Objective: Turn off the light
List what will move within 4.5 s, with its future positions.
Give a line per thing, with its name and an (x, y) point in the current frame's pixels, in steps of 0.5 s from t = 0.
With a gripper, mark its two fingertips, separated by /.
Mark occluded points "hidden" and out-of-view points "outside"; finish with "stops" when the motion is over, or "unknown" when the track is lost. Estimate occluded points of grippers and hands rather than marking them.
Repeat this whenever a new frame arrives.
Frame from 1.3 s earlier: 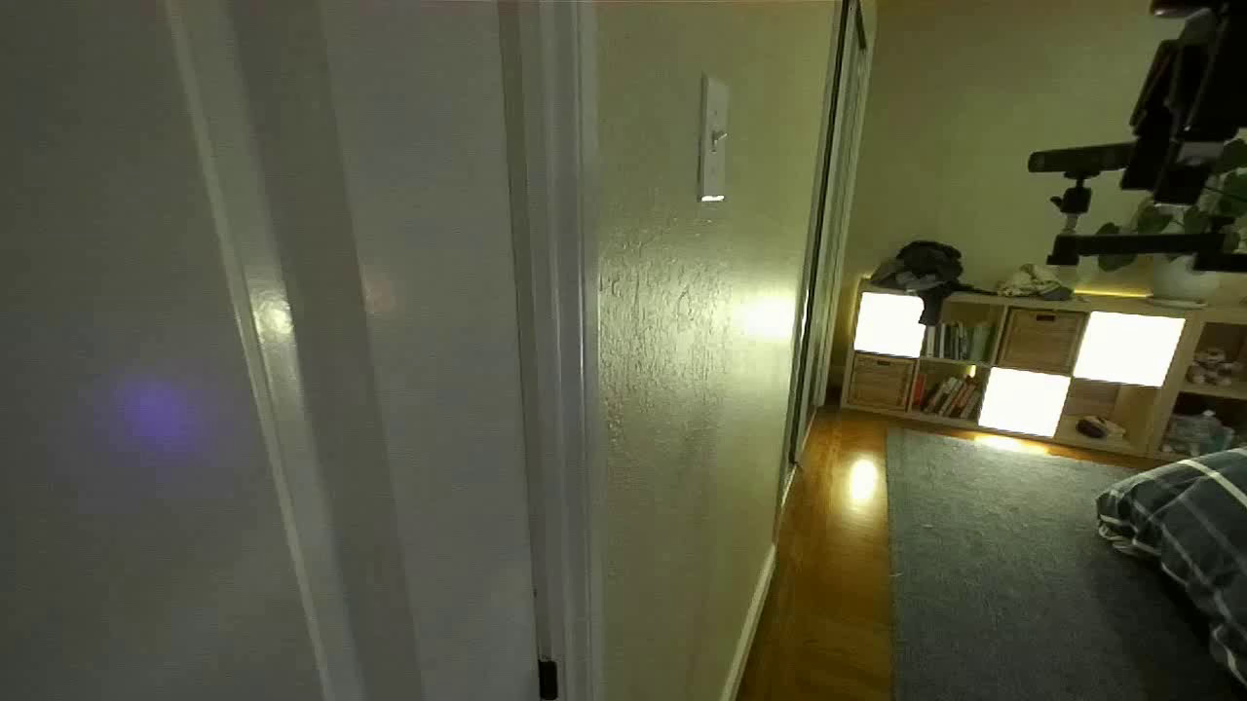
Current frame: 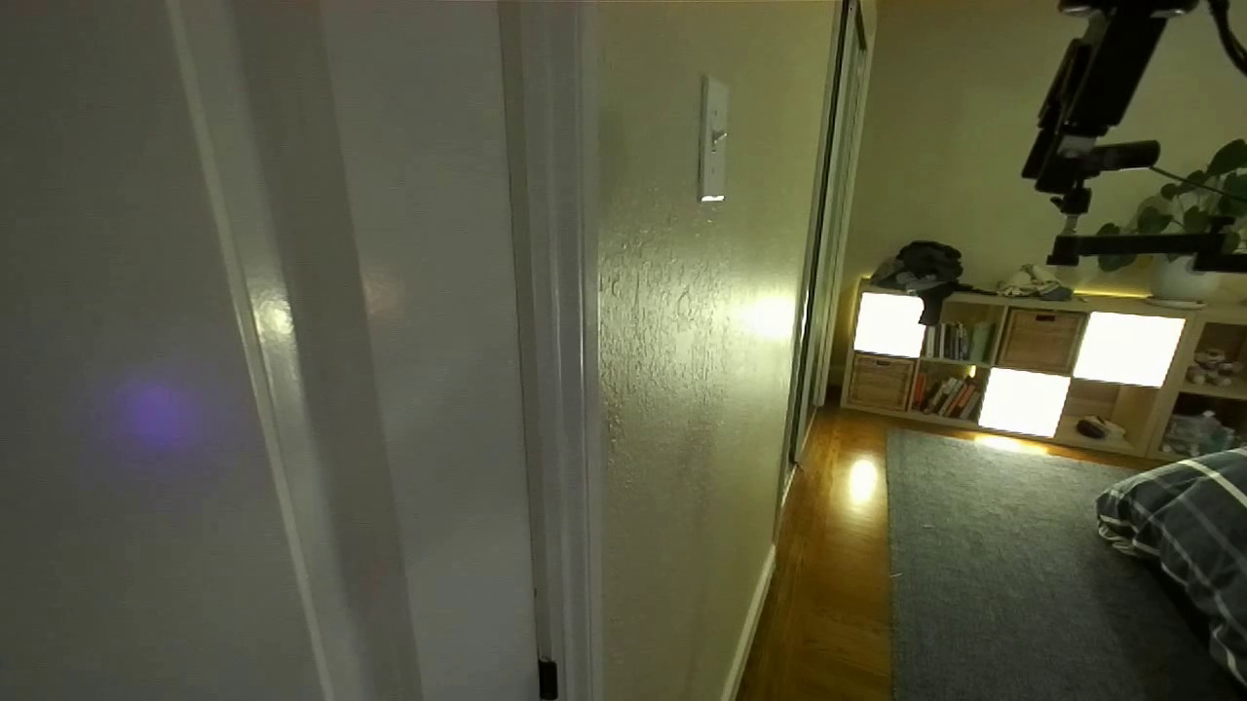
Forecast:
black robot gripper: (1027, 173)/(1048, 189) (975, 180)/(990, 190) (923, 186)/(931, 190) (857, 176)/(869, 175) (793, 153)/(811, 148) (757, 126)/(767, 119) (742, 127)/(750, 118) (740, 142)/(746, 132) (737, 158)/(743, 146) (773, 198)/(779, 189)

